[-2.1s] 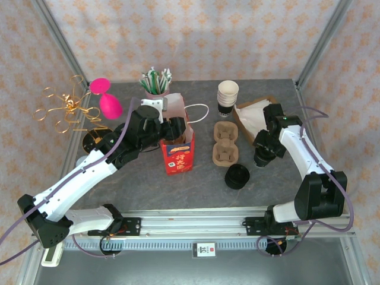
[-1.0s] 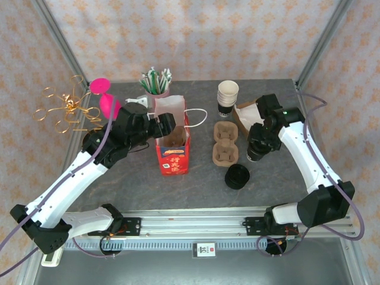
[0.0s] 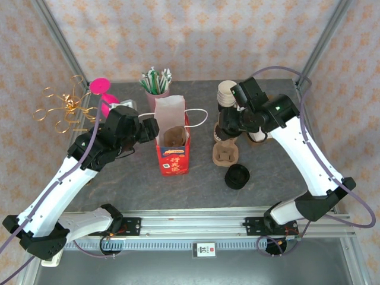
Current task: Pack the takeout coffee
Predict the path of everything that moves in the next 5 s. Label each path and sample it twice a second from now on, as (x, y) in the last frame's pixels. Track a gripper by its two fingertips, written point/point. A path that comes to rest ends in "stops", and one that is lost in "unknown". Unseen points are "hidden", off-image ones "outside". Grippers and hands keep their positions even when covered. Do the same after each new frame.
red paper bag: (172, 136) (172, 136) (171, 136) (164, 134) (162, 131) (163, 130) (169, 129) (185, 130) (189, 133) (191, 135) (192, 136)
black lidded coffee cup: (224, 131) (220, 122) (217, 118) (214, 123) (202, 129) (192, 125) (186, 123) (185, 128) (192, 134) (194, 138) hidden
brown pulp cup carrier: (174, 147) (174, 147) (173, 147) (166, 145) (160, 142) (160, 142) (165, 141) (182, 143) hidden hidden hidden
robot's left gripper: (135, 128)/(153, 124) (140, 130)/(155, 127) (151, 129)/(157, 127) (146, 123)/(146, 123) (145, 119)/(146, 119) (147, 119)/(147, 119) (155, 117)/(155, 117) (168, 122)/(168, 122) (176, 123)/(176, 123) (178, 125)/(178, 125) (178, 126)/(178, 125)
robot's right gripper: (224, 122)/(241, 124) (216, 108)/(233, 109) (218, 110)/(235, 111) (215, 116)/(232, 116) (205, 121)/(221, 120) (196, 117)/(211, 117) (188, 114)/(203, 115) (186, 121)/(200, 121) (189, 129)/(203, 128) (191, 134)/(205, 133) (191, 138)/(206, 136)

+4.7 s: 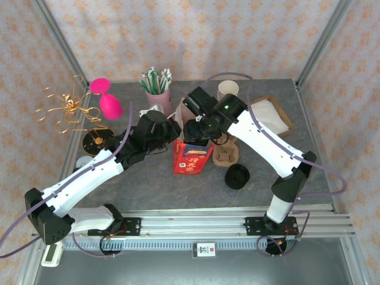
red paper bag: (192, 136) (191, 136) (190, 136) (188, 137) (185, 137) (184, 137) stops
robot's left gripper: (178, 126)/(178, 126) (178, 126)/(178, 126) (173, 127)/(177, 125) (172, 126)/(173, 125) (172, 127)/(172, 127) (169, 129)/(169, 129) (169, 130)/(169, 130) (169, 131)/(170, 131) (168, 131)/(168, 131) (168, 131)/(168, 130) (163, 132)/(166, 130)
robot's right gripper: (190, 136)/(205, 134) (190, 139)/(205, 137) (187, 143)/(201, 141) (185, 145)/(199, 142) (181, 145)/(195, 142) (178, 144)/(192, 142) (177, 143)/(190, 141) (176, 140)/(189, 139) (177, 147)/(190, 146) stops

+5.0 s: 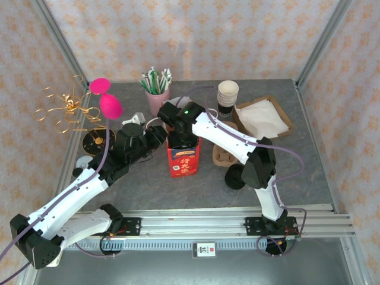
robot's left gripper: (163, 132)/(166, 130) (163, 132)/(166, 130) (162, 134)/(165, 131) (159, 134)/(164, 130) (152, 133)/(159, 129) (150, 133)/(158, 128) stops

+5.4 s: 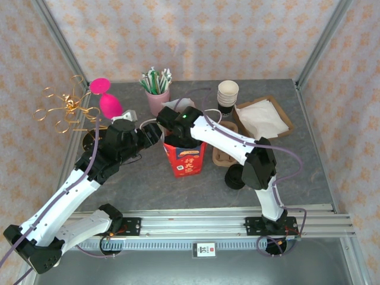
robot's left gripper: (147, 134)/(158, 128) (147, 133)/(159, 127) (146, 133)/(158, 126) (147, 133)/(159, 126) (149, 134)/(161, 128) (153, 132)/(163, 127) (154, 132)/(163, 128) (158, 132)/(164, 129) stops

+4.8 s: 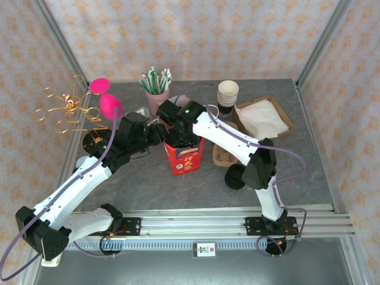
robot's left gripper: (160, 133)/(166, 130) (160, 132)/(165, 130) (160, 132)/(165, 130) (157, 129)/(164, 125) (157, 125)/(161, 122) (159, 125)/(162, 123) (159, 125)/(162, 123) (158, 124)/(161, 123) (155, 118)/(163, 115) (137, 82)/(149, 77) (142, 74)/(152, 70)
robot's right gripper: (172, 145)/(193, 142) (172, 146)/(193, 142) (173, 145)/(192, 142) (174, 144)/(192, 141) (173, 143)/(190, 141) (173, 141)/(188, 139) (173, 138)/(186, 136) (173, 134)/(186, 133) (179, 118)/(190, 118) (198, 90)/(208, 93) (203, 79)/(214, 81)

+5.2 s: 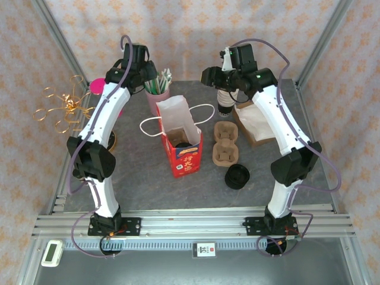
white wrapped straw: (157, 89) (157, 89) (157, 89) (157, 89) (157, 87) (154, 79) (153, 73) (163, 92) (172, 111) (178, 122) (179, 124)
robot's left gripper: (141, 72)/(150, 69) (143, 78)/(150, 76) (143, 76)/(147, 74) (142, 77)/(145, 76) (143, 73)/(143, 73) (133, 59)/(134, 59) (139, 52)/(139, 52) (150, 80)/(150, 80) (160, 94)/(169, 95) (169, 98)/(177, 98) (177, 98)/(184, 98)
robot's right gripper: (203, 79)/(213, 82) (203, 81)/(214, 83) (204, 81)/(215, 84) (205, 82)/(215, 85) (207, 82)/(217, 85) (216, 79)/(227, 83) (235, 82)/(245, 88) (237, 91)/(247, 97) (248, 95)/(263, 104) (255, 117)/(268, 124) (257, 120)/(264, 125)

